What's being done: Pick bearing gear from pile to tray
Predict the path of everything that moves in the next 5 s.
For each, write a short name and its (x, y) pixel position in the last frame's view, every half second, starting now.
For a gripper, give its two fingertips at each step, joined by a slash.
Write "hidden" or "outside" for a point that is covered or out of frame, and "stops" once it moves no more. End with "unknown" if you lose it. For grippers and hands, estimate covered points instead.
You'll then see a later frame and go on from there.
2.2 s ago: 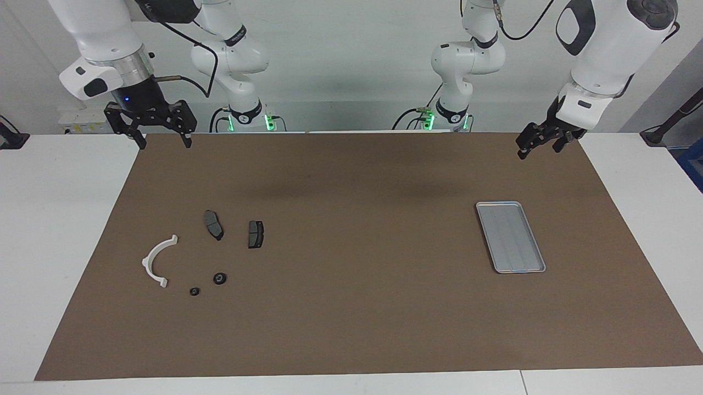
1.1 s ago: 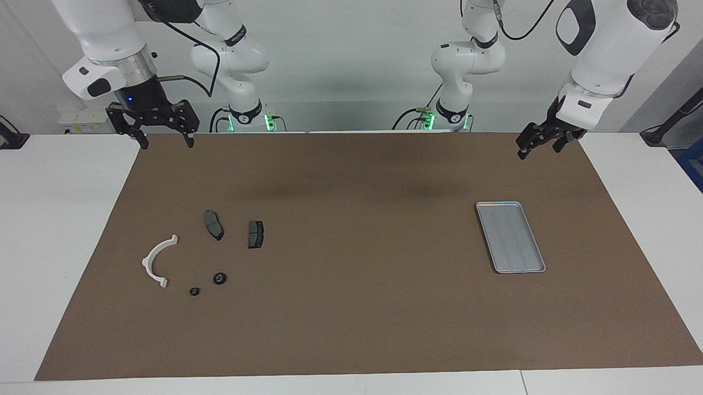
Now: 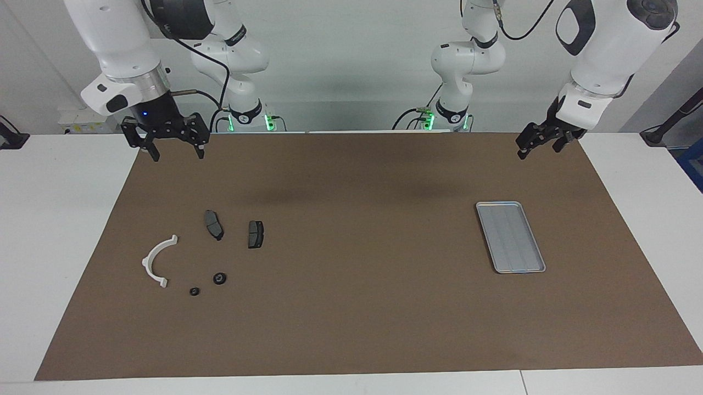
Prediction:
larger black bearing gear: (220, 279) (220, 279) (220, 279) (220, 279) (220, 279) (220, 279) (220, 279) (269, 234) (332, 201) (387, 200) (397, 217)
robot's right gripper: (160, 164)/(201, 162) (173, 212)/(210, 211) (190, 254)/(222, 255) (201, 270)/(232, 274) (204, 273)/(235, 278) (209, 277)/(225, 280) (211, 278)/(222, 279) (229, 233)/(242, 235) (331, 191)/(342, 197) (385, 194)/(394, 200) (393, 219)/(402, 225)

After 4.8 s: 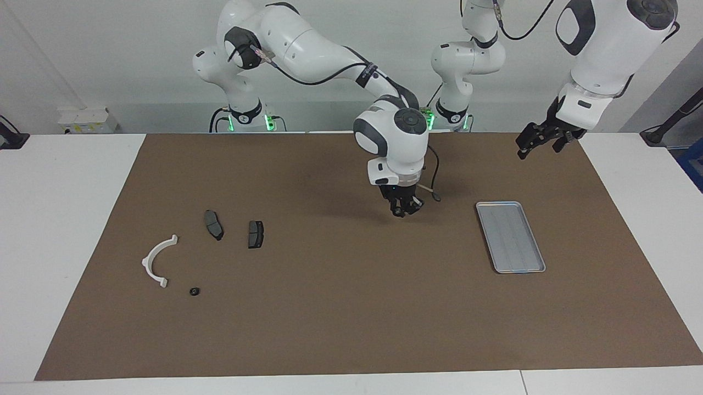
robot's left gripper: (523, 156)/(556, 149) (523, 156)/(556, 149) (523, 156)/(556, 149) (512, 156)/(545, 150) (469, 178)/(499, 168) (414, 214)/(441, 204) (383, 229)/(407, 218) (382, 229)/(406, 218) (383, 231)/(404, 222) (385, 230)/(401, 223) (392, 228)/(401, 224)
robot's right gripper: (394, 210)/(403, 216) (391, 223)/(400, 229) (380, 218)/(395, 230) (314, 219)/(345, 232) (185, 255)/(224, 254) (166, 277)/(202, 273) (172, 286)/(206, 286) (179, 291)/(211, 292) stops

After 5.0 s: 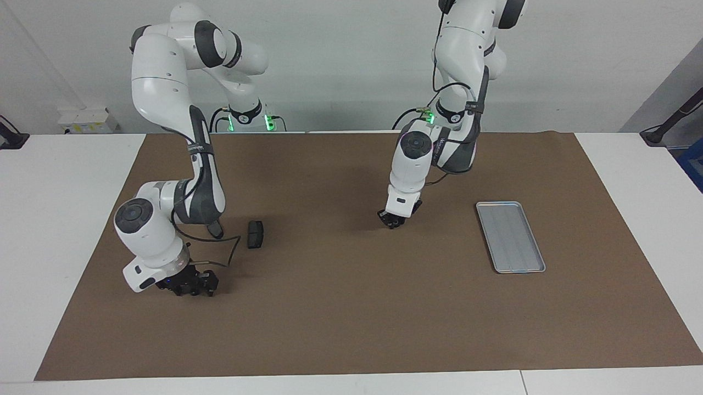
larger black bearing gear: (392, 224) (446, 211) (502, 218) stops
smaller black bearing gear: (194, 292) (194, 292) (205, 283) (275, 228) (375, 200) (396, 209) (398, 223) stops
robot's left gripper: (392, 228)/(401, 224) (443, 215)/(453, 211) (505, 222)/(516, 220) (502, 223)/(512, 222) (503, 222)/(513, 221) (500, 222)/(510, 221) (499, 222)/(511, 220) (486, 229)/(507, 222) (456, 230)/(474, 223) (395, 224)/(410, 218) (390, 228)/(403, 222)
robot's right gripper: (180, 293)/(210, 294) (187, 295)/(196, 295) (195, 286)/(203, 286) (271, 224)/(279, 227) (368, 198)/(375, 202) (396, 215)/(402, 219) (394, 226)/(399, 230) (388, 222)/(399, 230) (357, 214)/(383, 231) (255, 216)/(293, 221) (184, 228)/(225, 225)

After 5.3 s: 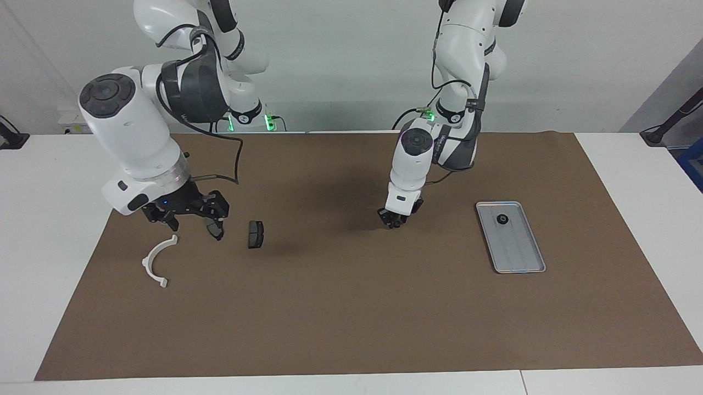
smaller black bearing gear: (397, 225) (394, 225) (403, 228) (464, 230) (505, 234) (514, 239) stops
robot's left gripper: (390, 228)/(402, 223) (391, 229)/(401, 225) (397, 230)/(403, 227) (464, 232)/(470, 229) (512, 237)/(518, 235) (516, 243)/(522, 241) (513, 244)/(519, 241) (511, 244)/(517, 242) (517, 237)/(542, 228) (524, 190)/(553, 180) (526, 168)/(556, 159)
robot's right gripper: (177, 227)/(219, 225) (166, 210)/(210, 206) (159, 158)/(201, 156) (150, 151)/(192, 150) (149, 149)/(191, 148) (148, 140)/(190, 140) stops

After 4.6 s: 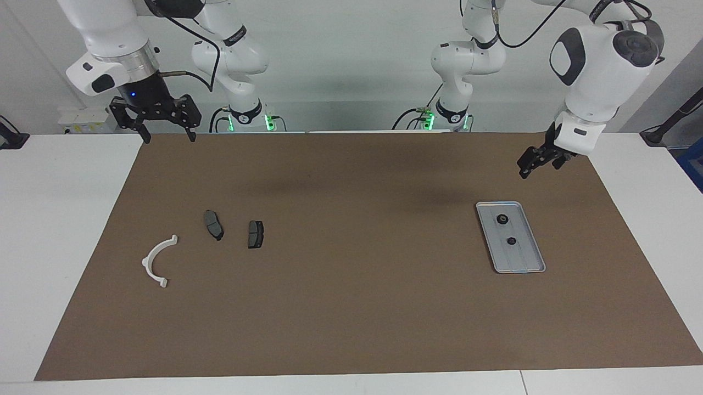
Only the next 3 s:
robot's left gripper: (525, 178)/(555, 169) (525, 169)/(556, 160) (528, 166)/(559, 158) (530, 165)/(561, 157) stops

